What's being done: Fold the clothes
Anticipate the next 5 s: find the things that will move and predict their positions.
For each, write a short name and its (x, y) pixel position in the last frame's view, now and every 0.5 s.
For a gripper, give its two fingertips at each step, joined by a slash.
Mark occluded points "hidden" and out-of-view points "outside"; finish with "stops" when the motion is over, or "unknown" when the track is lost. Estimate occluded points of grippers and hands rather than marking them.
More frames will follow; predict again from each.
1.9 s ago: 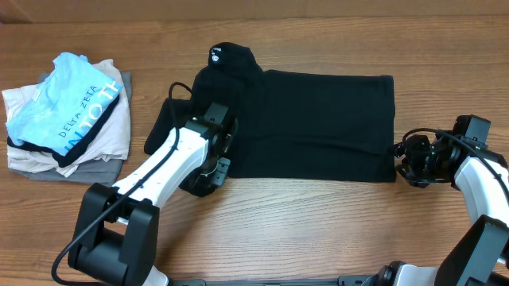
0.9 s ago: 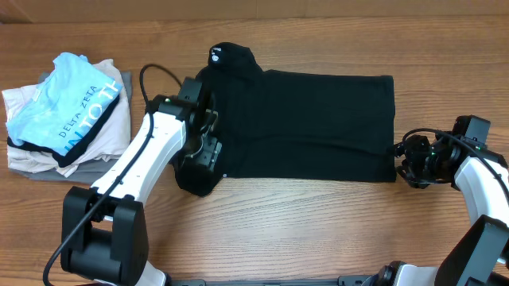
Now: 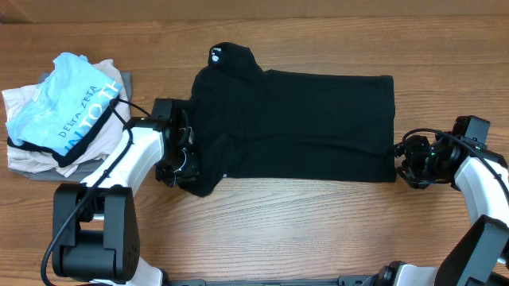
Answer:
black t-shirt: (275, 124) (275, 124) (275, 122) (275, 120) (275, 120) (275, 120) (275, 120) (275, 119) (275, 120) (274, 121) (261, 127)
robot's left gripper: (190, 178)/(196, 177) (187, 161)/(187, 160) (181, 119)/(181, 119) (180, 98)/(183, 98) (186, 101)/(195, 104) (176, 138)/(194, 142) (184, 155)/(184, 155) (179, 120)/(181, 120) (163, 132)/(185, 139) (169, 165)/(169, 165) (146, 166)/(146, 166)

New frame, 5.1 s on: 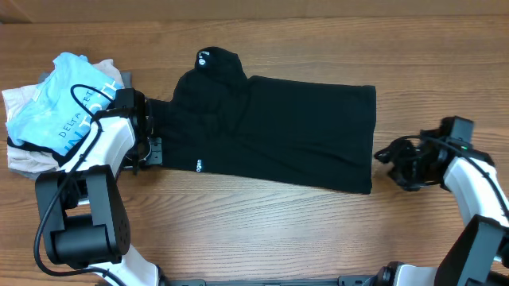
robot's left gripper: (146, 166)/(146, 166) (146, 166)/(146, 166) (146, 166)/(147, 166) (146, 166)/(147, 166) (146, 166)/(147, 166) (147, 166)/(147, 166) (147, 167)/(147, 166) (147, 167)/(147, 166) (147, 167)/(147, 167) (147, 170)/(148, 170) (143, 180)/(161, 177)
robot's right gripper: (372, 158)/(384, 172) (358, 158)/(368, 169) (355, 156)/(364, 166) (359, 155)/(365, 161) (362, 161)/(363, 162) (369, 142)/(369, 142) (368, 138)/(377, 150) (370, 165)/(378, 174) (368, 176)/(368, 177) (386, 183)/(386, 183) (386, 160)/(392, 167)

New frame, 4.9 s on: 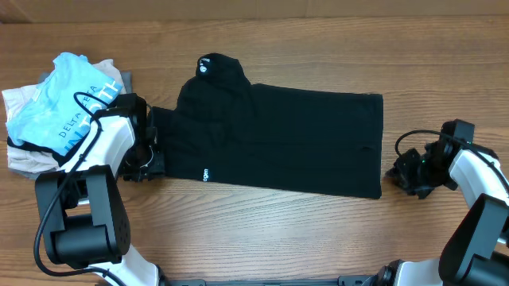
robot's left gripper: (143, 181)/(160, 178) (166, 149)/(180, 146) (175, 153)/(183, 152) (149, 132)/(173, 129) (173, 64)/(199, 62) (189, 61)/(211, 58) (192, 79)/(208, 76) (165, 104)/(186, 97) (169, 143)/(184, 139) (176, 163)/(186, 158) (177, 183)/(177, 183)
robot's right gripper: (386, 172)/(393, 180) (365, 144)/(370, 148) (371, 155)/(373, 157) (383, 137)/(391, 147) (397, 88)/(406, 99) (392, 103)/(402, 115) (401, 127)/(405, 131) (385, 168)/(385, 168) (369, 190)/(369, 190) (370, 191)/(370, 191) (374, 193)/(374, 193)

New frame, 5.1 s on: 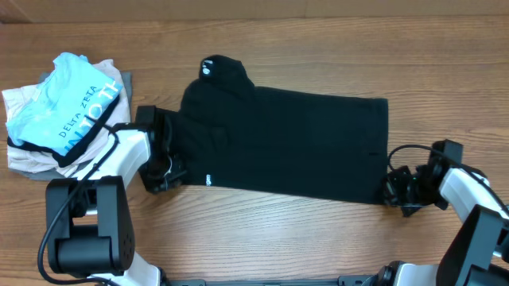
black t-shirt: (263, 140) (275, 147) (276, 147) (271, 157) (267, 167) stops
robot's left gripper: (177, 188)/(177, 188) (171, 210)/(177, 206) (156, 172)/(176, 163) (167, 197)/(167, 197) (148, 219)/(155, 214) (138, 138)/(160, 131) (181, 108)/(202, 108) (195, 97)/(197, 97) (188, 75)/(201, 72) (183, 84)/(196, 81) (194, 92)/(208, 90)
robot's right gripper: (378, 196)/(378, 196) (390, 204)/(390, 204) (390, 204)/(390, 204) (390, 203)/(390, 204) (388, 203)/(389, 205) (403, 154)/(409, 164) (390, 148)/(396, 158) (382, 150)/(389, 159) (383, 150)/(390, 159) (385, 150)/(392, 159) (393, 124)/(402, 134)

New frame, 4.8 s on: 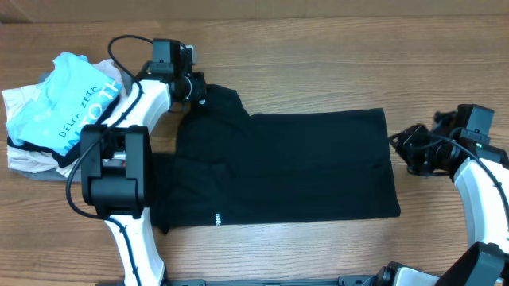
robot's left gripper: (195, 89)/(206, 88) (194, 103)/(215, 98) (217, 91)/(240, 89) (217, 92)/(239, 91) (217, 94)/(239, 93) (217, 89)/(239, 88) (229, 96)/(243, 96) (240, 102)/(240, 102) (226, 94)/(226, 94) (225, 103)/(226, 103) (220, 141)/(220, 141)
robot's right gripper: (388, 139)/(396, 148) (387, 108)/(396, 118) (368, 111)/(379, 120) (376, 108)/(388, 118) (377, 113)/(378, 114) (383, 115)/(383, 115) (380, 127)/(380, 127) (380, 127)/(380, 128) (385, 121)/(385, 121) (391, 125)/(392, 125) (390, 147)/(390, 147)

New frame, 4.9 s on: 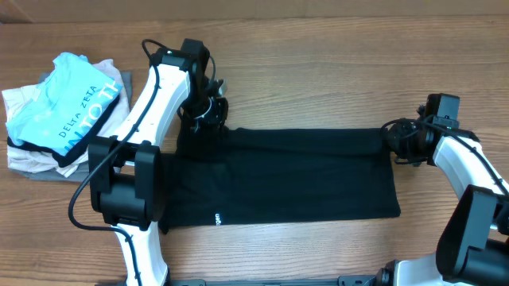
black t-shirt: (266, 176) (266, 181) (266, 185) stops
robot's left gripper: (222, 134)/(222, 134) (219, 149)/(219, 149) (205, 158)/(205, 158) (205, 177)/(205, 177) (200, 176)/(209, 176) (199, 133)/(220, 134) (216, 141)/(236, 144) (224, 142)/(236, 146) (221, 151)/(221, 151) (202, 155)/(202, 155) (202, 156)/(203, 156)
robot's right gripper: (389, 142)/(389, 142) (394, 163)/(394, 163) (391, 177)/(391, 178) (400, 198)/(400, 198) (391, 185)/(405, 199) (385, 155)/(396, 169) stops

